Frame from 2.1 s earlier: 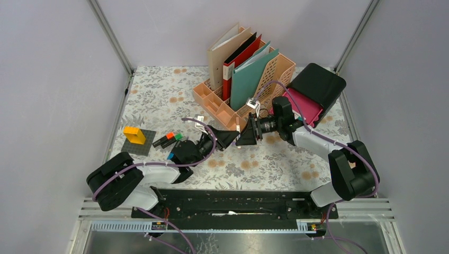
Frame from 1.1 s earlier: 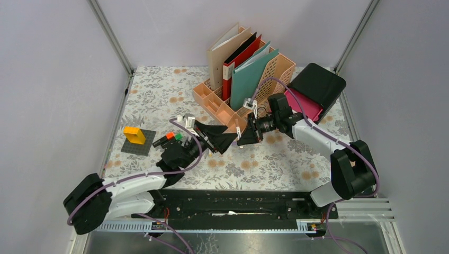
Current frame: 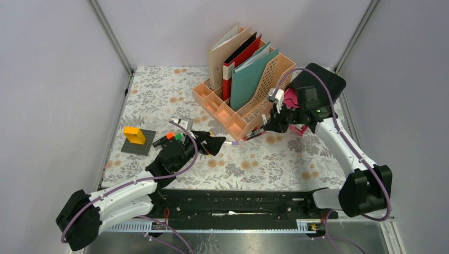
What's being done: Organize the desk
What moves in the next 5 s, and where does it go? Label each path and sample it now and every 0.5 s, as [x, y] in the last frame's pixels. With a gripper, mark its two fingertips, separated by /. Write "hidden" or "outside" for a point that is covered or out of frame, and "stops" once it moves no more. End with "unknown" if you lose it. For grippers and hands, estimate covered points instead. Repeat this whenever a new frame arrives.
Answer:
white marker: [266, 123] [286, 114] [291, 113] [292, 113] [292, 113] [292, 113] [292, 113] [292, 113] hidden hidden hidden
yellow-capped white marker: [212, 142] [212, 142] [212, 142] [212, 142] [212, 142] hidden hidden hidden hidden hidden [214, 132]
robot's left gripper: [210, 132]/[225, 137] [207, 134]/[222, 138] [205, 136]/[220, 139] [203, 138]/[218, 141] [202, 140]/[217, 142] [203, 145]/[219, 145] [208, 146]/[215, 146] [210, 147]/[213, 147] [208, 146]/[210, 146] [205, 145]/[207, 145] [212, 140]/[213, 140]
robot's right gripper: [264, 127]/[264, 126] [284, 118]/[285, 117] [301, 111]/[302, 110] [305, 111]/[311, 108] [299, 113]/[308, 108] [292, 114]/[301, 108] [291, 115]/[300, 109] [291, 116]/[299, 109] [287, 118]/[296, 111] [278, 120]/[285, 113] [269, 122]/[273, 115]

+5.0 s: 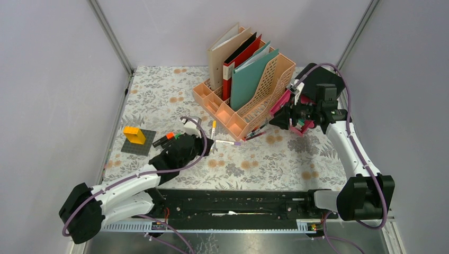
yellow-capped white marker: [213, 132] [223, 131] [231, 131] [240, 132] [245, 133] [247, 134] [249, 135] [261, 126] [272, 119] hidden [297, 109]
robot's left gripper: [211, 140]/[213, 140] [222, 136]/[223, 137] [232, 135]/[233, 135] [241, 138]/[242, 138] [246, 138]/[247, 139] [247, 140]/[248, 140] [233, 135]/[243, 140] [215, 133]/[229, 137] [212, 135]/[226, 136] [213, 138]/[226, 138] [213, 140]/[225, 139]
robot's right gripper: [269, 122]/[273, 115] [263, 124]/[265, 118] [255, 128]/[256, 122] [249, 132]/[250, 126] [243, 136]/[244, 131] [243, 135]/[243, 135] [244, 136]/[244, 135] [255, 129]/[255, 129] [278, 114]/[279, 114] [302, 107]/[302, 107] [302, 108]/[314, 101]

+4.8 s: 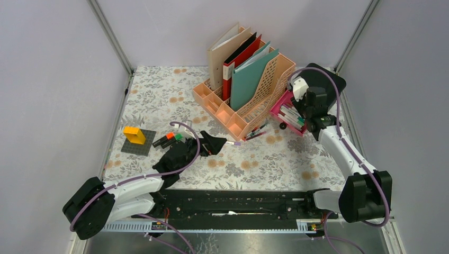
purple-capped white marker: [229, 143] [229, 143] [229, 143] [229, 143] [229, 143] [227, 147] [215, 154] [217, 151] [222, 145] [228, 139] [233, 138]
robot's left gripper: [213, 139]/[226, 138] [213, 140]/[225, 139] [212, 148]/[225, 142] [213, 145]/[224, 137] [214, 144]/[225, 137] [218, 142]/[222, 140] [210, 146]/[212, 145] [212, 141]/[214, 141] [219, 135]/[220, 135] [226, 129]/[227, 129] [231, 128]/[232, 128]
robot's right gripper: [304, 107]/[312, 102] [296, 110]/[310, 102] [288, 115]/[301, 106] [287, 116]/[299, 107] [287, 116]/[299, 108] [287, 116]/[299, 108] [284, 115]/[296, 106] [269, 122]/[277, 113] [259, 129]/[262, 120] [248, 136]/[250, 128] [241, 140]/[242, 134]

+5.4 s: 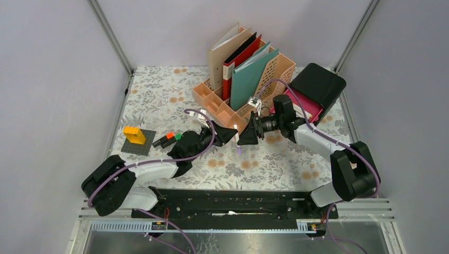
purple-capped white marker: [237, 140] [239, 140] [241, 140] [266, 125] [289, 112] [290, 113] [291, 113] [293, 113] hidden hidden hidden
robot's left gripper: [236, 130]/[237, 130] [238, 128]/[239, 128] [227, 126]/[237, 127] [214, 128]/[228, 131] [212, 131]/[226, 132] [210, 132]/[224, 133] [210, 132]/[224, 134] [210, 131]/[224, 133] [205, 131]/[220, 133] stops
robot's right gripper: [237, 143]/[238, 138] [235, 143]/[235, 143] [237, 143]/[238, 143] [256, 131]/[256, 130] [288, 113]/[289, 112] [300, 109]/[301, 109] [308, 108]/[312, 106] [306, 110]/[315, 104] [287, 118]/[296, 110] [277, 125]/[283, 116] [274, 130]/[278, 122]

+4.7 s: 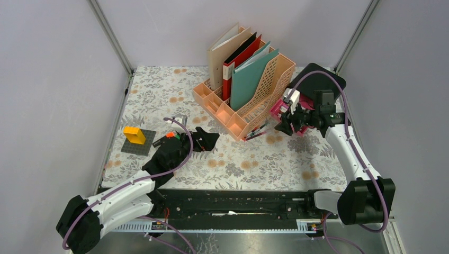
yellow-capped white marker: hidden hidden [297, 109] [299, 108] [300, 103] [307, 98] [307, 98] [307, 98] [307, 98] hidden hidden
pink top drawer: [295, 112] [295, 112] [297, 110] [297, 109] [300, 104] [304, 100] [304, 100] [304, 100] [304, 100] [311, 95] [316, 90]
black drawer cabinet: [318, 89] [318, 89] [318, 89] [319, 89] [323, 86] [326, 83] stops
robot's right gripper: [275, 128]/[280, 119] [274, 130]/[277, 123] [268, 137]/[270, 130] [271, 142]/[272, 133] [281, 142]/[286, 123] [286, 127]/[294, 109] [285, 123]/[295, 107] [294, 137]/[294, 137] [299, 122]/[301, 119] [313, 100]/[318, 95] [309, 106]/[319, 97]

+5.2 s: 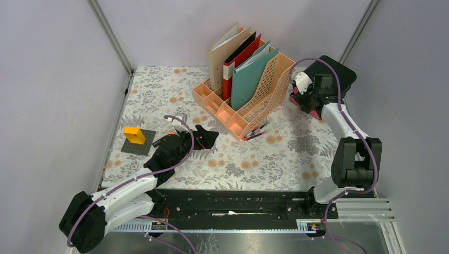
pink top drawer: [319, 87] [323, 84] [325, 82] stops
pink lower drawer: [314, 100] [314, 100] [314, 100] [315, 99] [316, 99] [316, 99] [316, 99] [315, 100] [313, 101] [307, 105] [304, 108]
robot's right gripper: [306, 105]/[317, 95] [294, 106]/[305, 91] [297, 108]/[303, 101] [300, 107]/[309, 97] [305, 116]/[307, 102] [308, 112]/[303, 100] [311, 107]/[306, 96] [309, 104]/[306, 98] [308, 107]/[305, 102] [293, 125]/[289, 121] [286, 128]/[285, 127]

